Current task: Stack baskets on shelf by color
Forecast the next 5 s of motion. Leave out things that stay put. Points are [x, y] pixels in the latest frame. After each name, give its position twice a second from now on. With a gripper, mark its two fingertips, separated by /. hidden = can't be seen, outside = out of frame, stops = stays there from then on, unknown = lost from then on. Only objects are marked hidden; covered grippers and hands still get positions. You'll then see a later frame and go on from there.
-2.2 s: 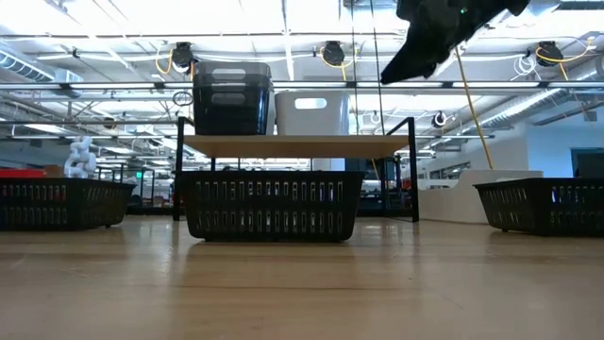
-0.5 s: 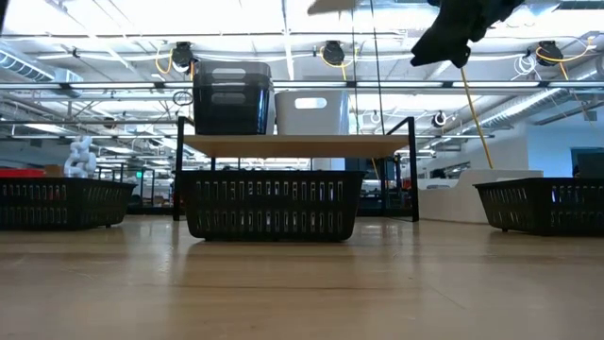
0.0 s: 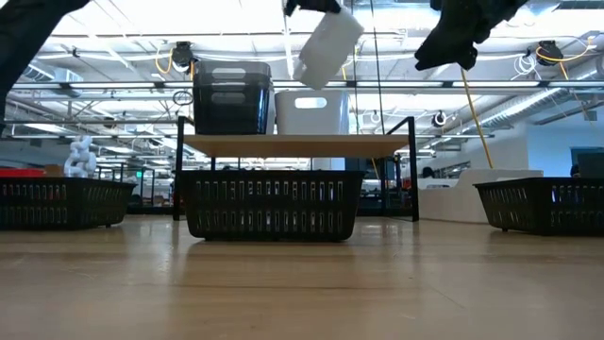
white plastic bin: [328, 48] [309, 63] [307, 73] [309, 78] [311, 83] [312, 86] [312, 79] [313, 80] [313, 92] stops
white plastic bin: [481, 196] [481, 196] [481, 196] [481, 196] [481, 196] [481, 196] [481, 196] [481, 196] [481, 196] [481, 196] [505, 162]
robot's left gripper: [339, 9]/[339, 9] [322, 39]/[322, 39] [320, 48]/[321, 48] [321, 49]/[323, 45] [300, 46]/[297, 41] [309, 64]/[309, 63] [322, 49]/[322, 49] [318, 53]/[319, 51] [306, 43]/[310, 38] [283, 7]/outside outside
robot's right gripper: [415, 59]/[416, 69] [414, 64]/[418, 73] [408, 57]/[413, 67] [415, 66]/[420, 76] [367, 59]/[374, 68] [347, 58]/[354, 67] [351, 78]/[359, 86] [402, 73]/[408, 77] [518, 154]/[511, 155] [525, 178]/[517, 176] [572, 174]/[571, 174]

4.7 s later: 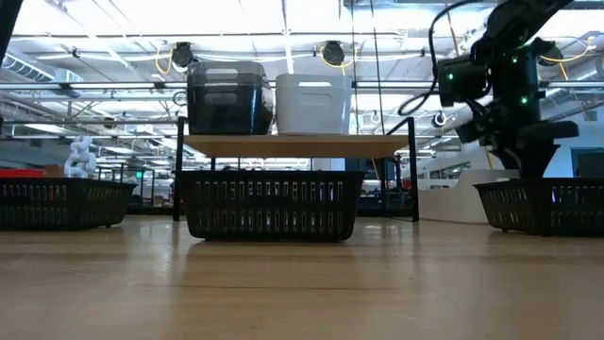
white plastic bin: [481, 196] [521, 140] [388, 43] [323, 49] [319, 56] [314, 80] [311, 85] [306, 87] stops
black slotted basket: [52, 204] [52, 204] [52, 204] [52, 204] [52, 204] [52, 204] [52, 204] [52, 204] [52, 204] [46, 204] [37, 202]
robot's left gripper: outside outside outside outside outside outside outside outside [179, 38]/[182, 31] [147, 158]/[163, 152] [104, 186]/[122, 187]
robot's right gripper: [532, 192]/[523, 190] [550, 132]/[550, 132] [398, 46]/[398, 46] [340, 60]/[340, 60] [336, 58]/[335, 58] [350, 31]/[351, 37] [345, 91]/[347, 93] [334, 104]/[336, 106] [378, 64]/[380, 67] [383, 70]/[385, 76] [383, 70]/[385, 76]

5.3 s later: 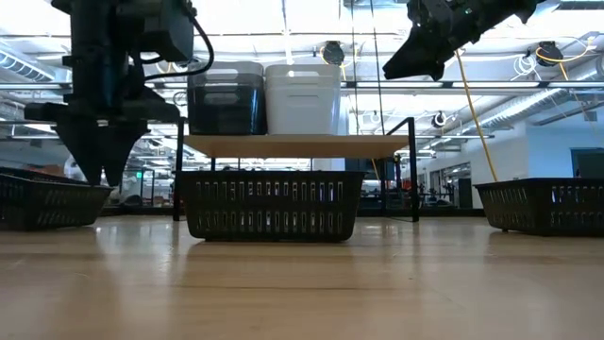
black slotted basket: [32, 200] [34, 202] [37, 203] [39, 203] [138, 90] [256, 44] [374, 23] [390, 48] [382, 79] [373, 100] [371, 116]
robot's left gripper: [95, 186]/[112, 187] [84, 185]/[100, 186] [90, 156]/[111, 156] [69, 196]/[77, 198] [126, 87]/[125, 85] outside outside outside [386, 75]/[386, 75] [376, 82]/[377, 82] [372, 78]/[383, 77]
robot's right gripper: [384, 71]/[386, 77] [384, 70]/[385, 76] [384, 70]/[385, 76] [383, 69]/[385, 75] [385, 65]/[388, 73] [421, 47]/[422, 53] [456, 76]/[459, 80] [457, 77]/[459, 80] [456, 78]/[459, 81] [457, 80]/[460, 83] [441, 86]/[444, 88]

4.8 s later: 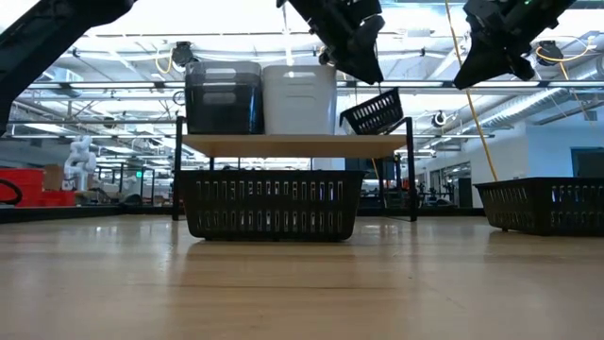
black slotted basket: [271, 206] [271, 206] [271, 206] [271, 206] [265, 184] [274, 206] [382, 105] [412, 62] [423, 34] [393, 53] [373, 76]
robot's left gripper: [373, 83]/[380, 82] [374, 31]/[386, 27] [273, 45]/[271, 34] [188, 142]/[167, 140] [224, 174]/[196, 176] [227, 195]/[199, 198] [286, 114]/[284, 114] outside [378, 2]/[378, 2] [363, 31]/[363, 31] [352, 55]/[352, 55]
robot's right gripper: [454, 86]/[456, 88] [412, 93]/[414, 95] [402, 79]/[405, 82] [413, 65]/[415, 68] [419, 70]/[421, 73] [419, 68]/[420, 72] [418, 65]/[420, 69] [425, 62]/[427, 66] [449, 45]/[451, 49] [475, 27]/[478, 30] [475, 30]/[478, 33]

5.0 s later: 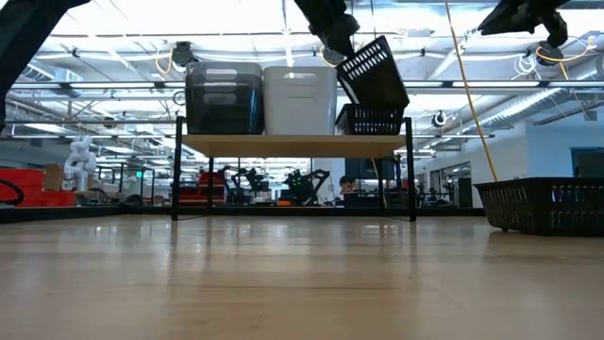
black slotted basket: [373, 76] [374, 86] [370, 91] [367, 97] [364, 103] [365, 112] stops
black slotted basket: [557, 206] [557, 206] [557, 206] [557, 206] [557, 206] [557, 206] [557, 206] [557, 206] [557, 206] [557, 205] [543, 194]
robot's left gripper: [352, 55]/[352, 55] [356, 61]/[357, 64] [365, 49]/[372, 59] [343, 19]/[352, 26] [338, 26]/[349, 28] [328, 39]/[340, 39] [384, 29]/[387, 20] [508, 91]/[494, 111] [511, 138]/[498, 163] [521, 169]/[507, 196] [515, 194]/[513, 200]
robot's right gripper: [475, 30]/[478, 33] [471, 37]/[475, 40] [435, 80]/[438, 82] [390, 101]/[393, 104] [388, 84]/[390, 88] [392, 80]/[394, 83] [413, 16]/[414, 21] outside outside outside outside

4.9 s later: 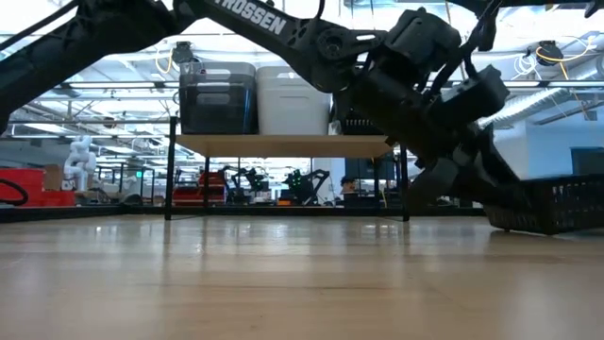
black slotted basket: [557, 203] [488, 155] [419, 108] [364, 71] [361, 77] [359, 84] [360, 93] [361, 104] [361, 112] stops
robot's left gripper: [523, 184]/[517, 200] [491, 66]/[491, 66] [403, 3]/[403, 3] [373, 50]/[373, 50] [362, 61]/[368, 58] [364, 58]/[371, 56] [368, 54]/[374, 53] [363, 56]/[370, 54] outside [281, 9]/[281, 9] [202, 40]/[202, 39]
robot's right gripper: outside outside outside outside outside [389, 65]/[391, 69] [389, 97]/[391, 100] [397, 85]/[400, 88] [404, 12]/[404, 16] outside [450, 27]/[450, 27]

